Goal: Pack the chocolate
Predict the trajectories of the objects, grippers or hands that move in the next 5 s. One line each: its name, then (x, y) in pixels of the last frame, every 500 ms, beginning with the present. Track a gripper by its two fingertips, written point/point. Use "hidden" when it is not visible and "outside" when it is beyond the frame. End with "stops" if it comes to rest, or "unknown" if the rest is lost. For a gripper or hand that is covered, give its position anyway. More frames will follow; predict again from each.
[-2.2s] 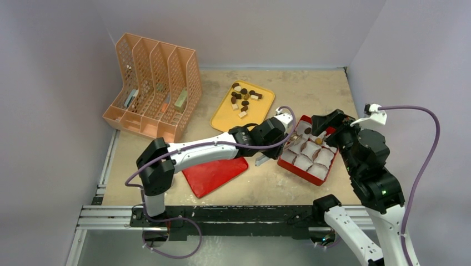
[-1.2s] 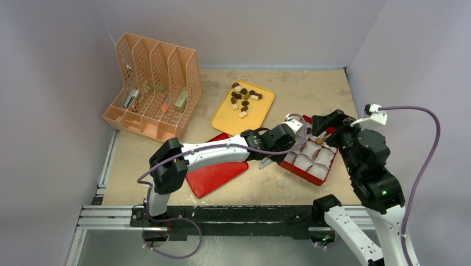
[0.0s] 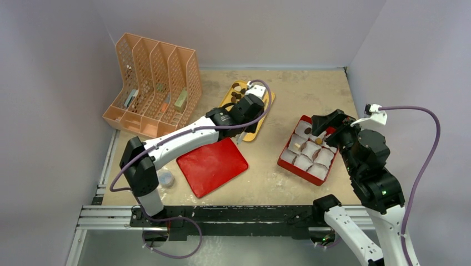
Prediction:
metal tongs: (248, 123) (230, 118) (234, 123) (234, 124) (233, 121) (241, 121) (262, 127) (281, 138) (286, 148) (291, 154) (291, 154)
white chocolate piece: hidden (242, 114) (242, 114) (244, 113) (245, 110) (256, 110) (282, 116) (304, 127) (307, 140) (314, 146) (314, 147)
robot's left gripper: (247, 121)/(254, 124) (227, 117)/(234, 119) (229, 124)/(237, 126) (230, 125)/(236, 127) (230, 122)/(236, 124) (234, 120)/(240, 122) (261, 128)/(267, 131) (282, 141)/(287, 144) (286, 150)/(291, 153) (289, 154)/(294, 157) (289, 154)/(294, 157)

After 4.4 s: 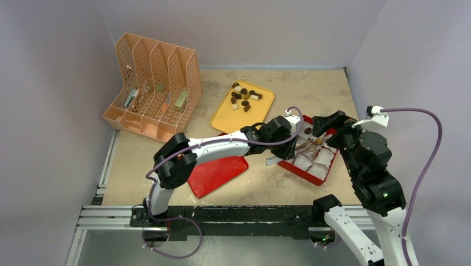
metal tongs: (291, 154) (291, 154) (291, 154) (289, 145) (282, 132) (251, 123) (235, 119) (235, 122) (236, 121) (241, 120) (243, 120)
robot's left gripper: (289, 153)/(294, 156) (289, 154)/(294, 157) (289, 154)/(294, 157) (287, 150)/(292, 153) (280, 132)/(286, 135) (250, 123)/(256, 125) (230, 118)/(236, 119) (230, 124)/(236, 126) (233, 123)/(239, 125) (236, 122)/(243, 124) (239, 120)/(246, 122)

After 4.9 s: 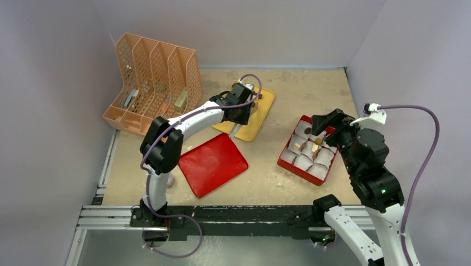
metal tongs: (243, 120) (242, 121) (244, 116) (269, 130) (285, 146) (295, 157) (300, 161) (301, 162) (301, 160) (295, 151) (269, 136)
brown chocolate piece: (252, 106) (252, 106) (258, 99) (289, 115) (308, 132) (319, 145) (323, 150) (324, 153) stops
robot's left gripper: (239, 120)/(246, 122) (240, 121)/(245, 122) (241, 117)/(247, 119) (266, 132)/(271, 133) (286, 146)/(291, 148) (292, 161)/(296, 163) (297, 162)/(302, 164) (298, 163)/(303, 166) (297, 163)/(302, 165) (294, 153)/(299, 156) (270, 136)/(276, 139)

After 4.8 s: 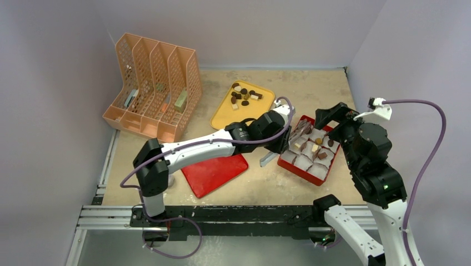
metal tongs: (285, 143) (238, 123) (233, 121) (229, 120) (230, 118) (233, 117) (233, 117) (233, 117) (234, 117) (240, 121) (253, 135)
white chocolate piece: (235, 107) hidden hidden hidden hidden hidden hidden hidden (245, 109) (257, 113) (276, 131)
robot's left gripper: (282, 144)/(287, 146) (239, 123)/(246, 124) (219, 118)/(226, 118) (222, 119)/(230, 120) (226, 119)/(234, 120) (229, 119)/(237, 120) (229, 118)/(237, 119) (230, 118)/(236, 119) (229, 119)/(235, 120) (235, 121)/(241, 122) (259, 145)/(264, 148)

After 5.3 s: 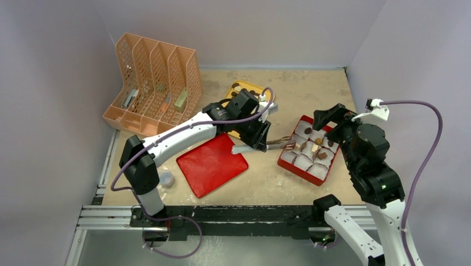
metal tongs: (263, 146) (266, 153) (265, 154) (264, 149) (255, 133) (239, 113) (223, 103) (226, 107) (228, 109) stops
white chocolate piece: (290, 146) (293, 155) (290, 157) stops
robot's left gripper: (261, 147)/(266, 150) (263, 154)/(267, 158) (261, 154)/(266, 158) (261, 151)/(266, 156) (259, 134)/(265, 137) (232, 111)/(239, 112) (219, 111)/(226, 111) (221, 113)/(228, 114) (224, 111)/(232, 112) stops

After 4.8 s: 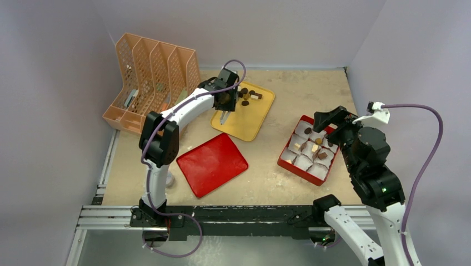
metal tongs: (230, 108) (230, 108) (231, 109) (245, 120) (264, 138) (276, 157) (278, 159) (279, 160) (278, 158) (275, 147) (272, 131)
brown chocolate piece: hidden hidden (244, 98) (266, 111) (291, 135) (304, 159) (305, 162) stops
robot's left gripper: (226, 109)/(232, 110) (224, 110)/(230, 111) (227, 112)/(233, 112) (244, 120)/(249, 122) (264, 140)/(268, 142) (274, 158)/(278, 161) (276, 160)/(280, 163) (276, 161)/(280, 164) (276, 160)/(280, 164) (275, 148)/(280, 152) (257, 123)/(263, 126)

